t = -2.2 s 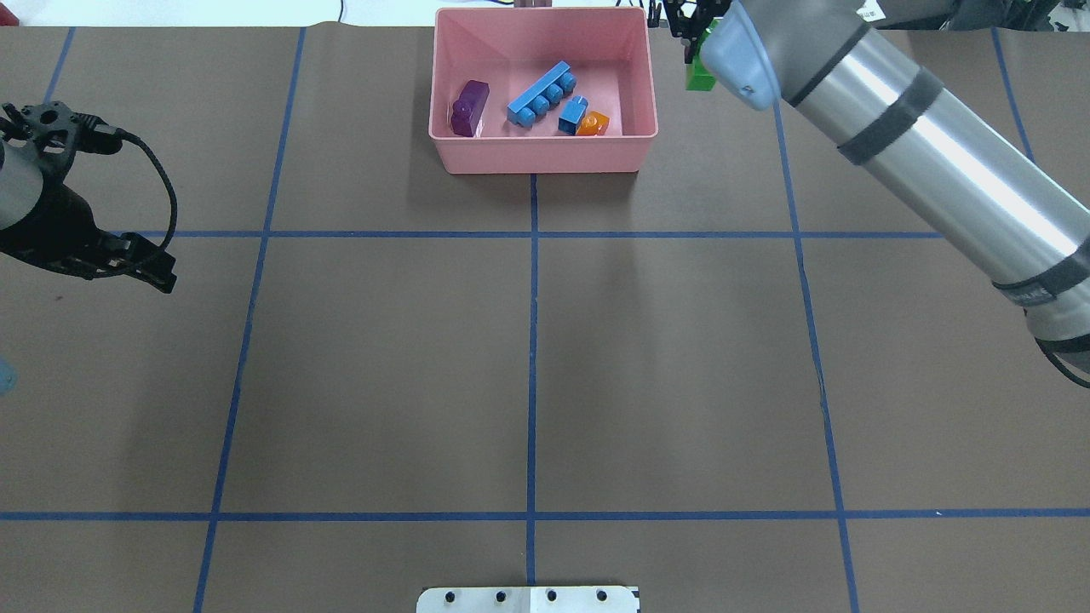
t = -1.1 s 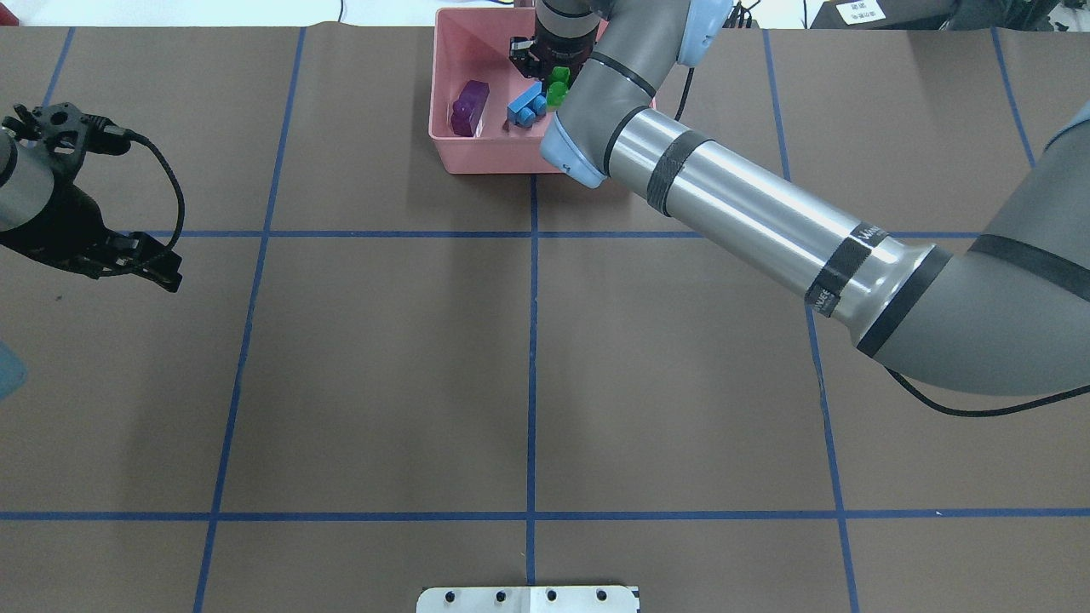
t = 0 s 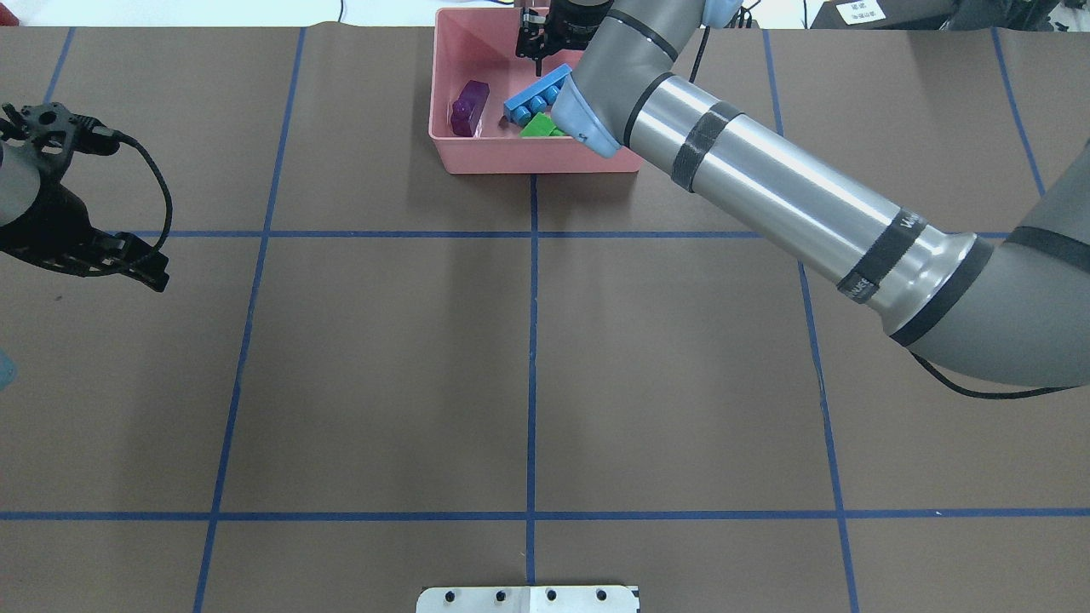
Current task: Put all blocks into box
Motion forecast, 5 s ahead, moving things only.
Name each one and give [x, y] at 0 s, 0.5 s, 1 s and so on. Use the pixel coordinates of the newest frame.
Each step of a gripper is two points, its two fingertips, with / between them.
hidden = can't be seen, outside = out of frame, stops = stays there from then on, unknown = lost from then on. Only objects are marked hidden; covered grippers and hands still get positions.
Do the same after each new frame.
robot's left gripper: [85, 270]/[157, 285] outside/[32, 276] outside outside outside outside stops
robot's right gripper: [545, 73]/[608, 76] [664, 88]/[729, 86] [849, 129]/[912, 120] [1031, 194]/outside outside outside outside outside stops

